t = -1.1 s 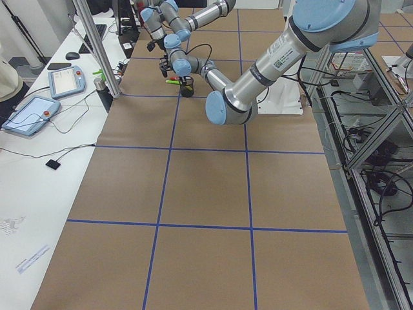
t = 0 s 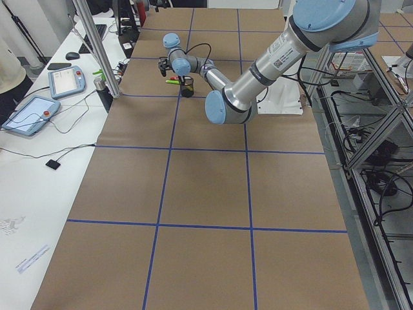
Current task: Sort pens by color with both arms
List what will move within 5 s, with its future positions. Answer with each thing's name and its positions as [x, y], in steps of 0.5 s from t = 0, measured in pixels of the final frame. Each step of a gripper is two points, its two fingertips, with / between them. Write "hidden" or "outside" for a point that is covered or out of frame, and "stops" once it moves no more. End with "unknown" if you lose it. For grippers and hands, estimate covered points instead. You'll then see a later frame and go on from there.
yellow pen: hidden hidden hidden [166, 64] [167, 68] [168, 74] [170, 82] [172, 91] [172, 92] hidden hidden
robot's left gripper: [183, 85]/[182, 82] [179, 80]/[179, 78] [174, 70]/[173, 67] [164, 59]/[163, 57] [166, 64]/[165, 62] [168, 70]/[168, 68] [169, 75]/[168, 69] [164, 69]/[165, 56] [146, 71]/[149, 59] [131, 93]/[137, 80] [127, 125]/[135, 110]
robot's right gripper: [158, 11]/[165, 7] outside outside outside outside outside outside outside outside outside [202, 0]/outside

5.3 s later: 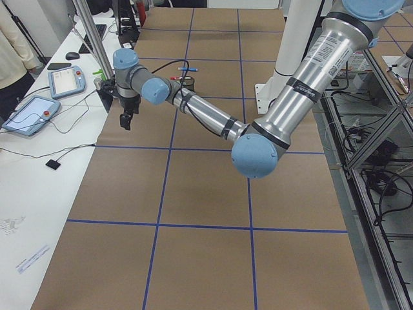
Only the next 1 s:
robot's left gripper: [131, 145]/[139, 129] [127, 174]/[136, 156] [134, 205]/[143, 185]

